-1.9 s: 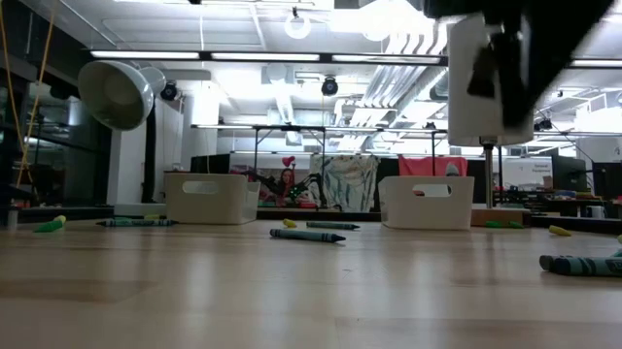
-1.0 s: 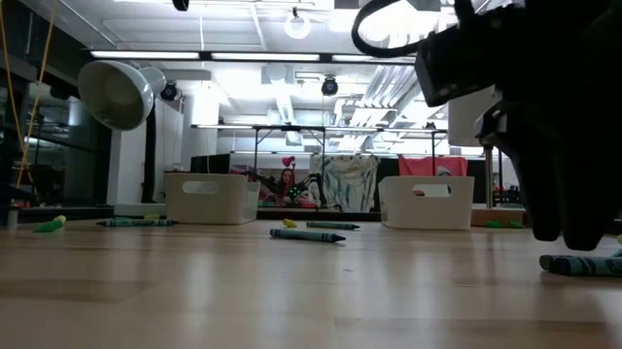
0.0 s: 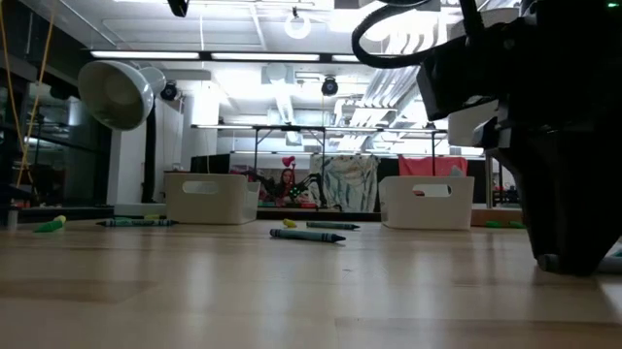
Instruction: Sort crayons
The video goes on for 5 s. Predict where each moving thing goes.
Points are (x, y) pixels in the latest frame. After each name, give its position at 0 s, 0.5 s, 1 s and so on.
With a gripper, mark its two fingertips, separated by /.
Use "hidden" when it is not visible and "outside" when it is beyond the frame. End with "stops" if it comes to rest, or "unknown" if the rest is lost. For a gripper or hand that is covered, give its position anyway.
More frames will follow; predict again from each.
teal-wrapped crayon: (594, 265) (567, 230) (479, 95) (423, 67) (354, 47) (297, 29) (306, 38) (367, 110) (412, 170) hidden hidden
robot's left gripper: outside outside outside (231, 2)/outside (227, 36)/(223, 16) (232, 41)/(231, 22) (247, 45)/(247, 28) (250, 31)/(249, 15) stops
robot's right gripper: (567, 269)/(544, 257) (522, 248)/(522, 248) (447, 73)/(447, 73) (385, 56)/(385, 56) (300, 27)/(300, 27) (290, 5)/(290, 5) (290, 3)/(290, 3) (372, 112)/(372, 112) (413, 164)/(413, 164) (412, 207)/(412, 208) (409, 217)/(416, 217)

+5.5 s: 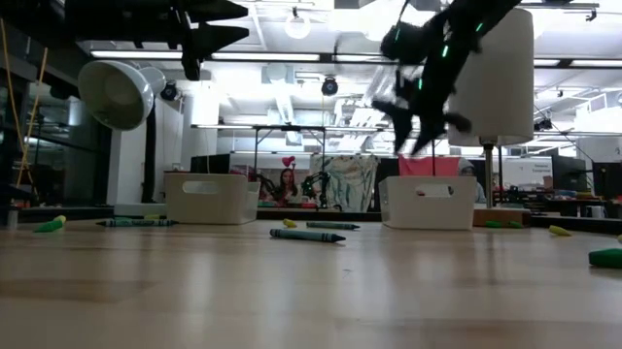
blue-green crayon: (307, 236) (307, 236) (307, 236) (307, 236) (307, 236) (307, 236) (332, 218) (364, 196) (396, 174) (398, 81) (387, 56)
robot's left gripper: (250, 32)/(249, 14) (253, 14)/outside (259, 16)/(259, 2) (259, 19)/(259, 5) (259, 20)/(259, 6) (258, 22)/(259, 8) (258, 23)/(258, 9) (258, 22)/(258, 8) outside (237, 11)/outside (240, 17)/(242, 2)
robot's right gripper: (397, 158)/(411, 160) outside/(325, 16) outside/(321, 11) outside/(322, 14) (316, 61)/(321, 74) (302, 187)/(309, 188) (307, 240)/(321, 238) (330, 245)/(332, 245) (396, 176)/(396, 176) (402, 87)/(402, 87) (386, 55)/(386, 55)

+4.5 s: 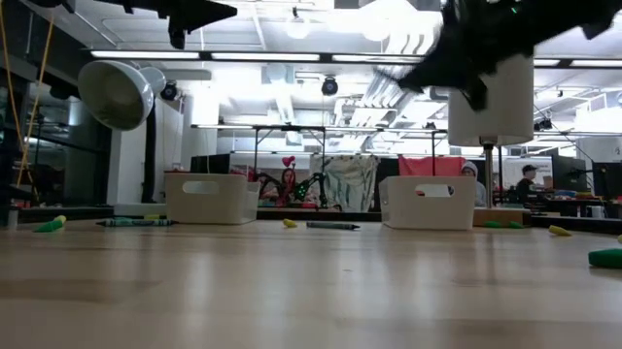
blue-green crayon: (398, 81) (387, 56) hidden hidden hidden hidden hidden hidden hidden hidden hidden
robot's left gripper: (237, 11)/outside (240, 17)/(242, 2) (240, 20)/(242, 5) (240, 20)/(242, 5) (240, 20)/(242, 6) (240, 20)/(242, 6) (240, 20)/(242, 6) (240, 20)/(242, 6) (240, 21)/(242, 7) (239, 26)/(241, 13) (239, 27)/(241, 13)
robot's right gripper: (402, 87)/(402, 87) (386, 55)/(386, 55) (388, 33)/(388, 34) outside outside outside outside outside outside outside outside/(559, 12)

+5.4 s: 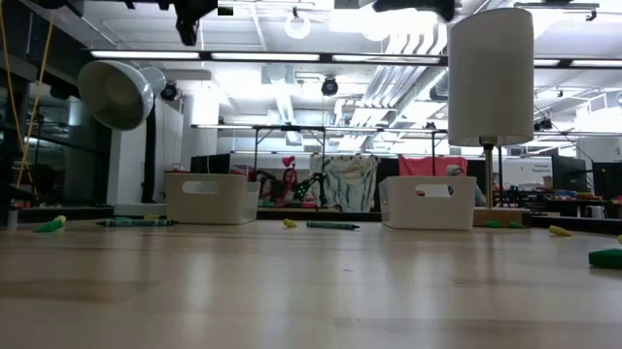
dark green crayon: (332, 226) (332, 226) (332, 226) (332, 226) (332, 226) (331, 226) (345, 212) (357, 150) (325, 48) (313, 10) (316, 15)
robot's right gripper: outside/(376, 8) outside (305, 35)/(318, 54) (318, 174)/(333, 173) (327, 228)/(343, 225) (333, 235)/(337, 234) (339, 220)/(339, 220) (374, 167)/(374, 167) (314, 18)/(314, 18) (308, 0)/(308, 0) (310, 8)/(310, 8)

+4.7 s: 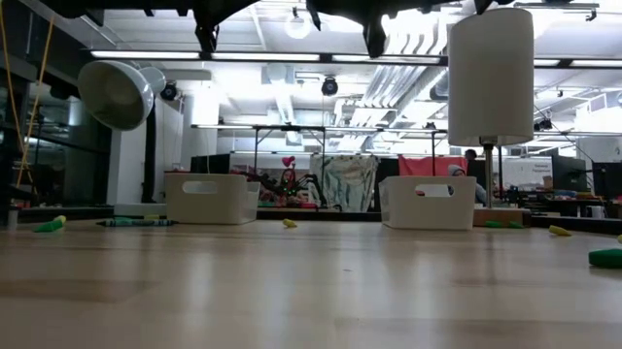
robot's left gripper: outside (262, 4)/outside (262, 10)/outside (262, 10)/outside (262, 10)/outside (262, 10)/outside (262, 10)/outside (261, 12)/outside (261, 12)/outside outside outside
robot's right gripper: (308, 2)/(308, 2) (332, 4)/(332, 4) outside outside outside outside outside outside outside (411, 19)/(419, 47) outside/(331, 1)

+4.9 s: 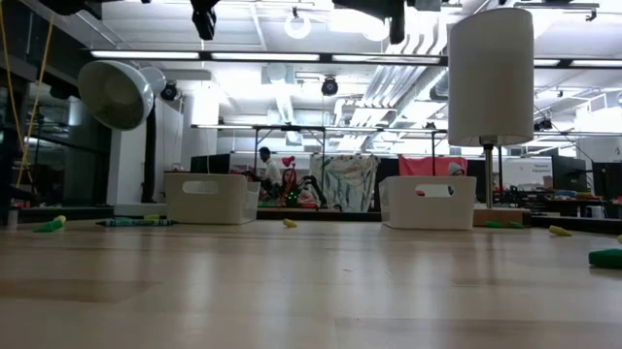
dark crayon: hidden hidden hidden hidden hidden hidden hidden (495, 119) (413, 86) (330, 52) (314, 45)
robot's left gripper: outside outside outside outside outside (256, 5)/outside (255, 9)/outside outside outside (270, 21)/(270, 3) (270, 20)/(270, 2)
robot's right gripper: outside outside/(331, 5) outside/(375, 3) outside/(549, 28) outside outside outside (481, 124)/(481, 124) (358, 76)/(358, 76) (309, 38)/(309, 38) (309, 36)/(309, 36)

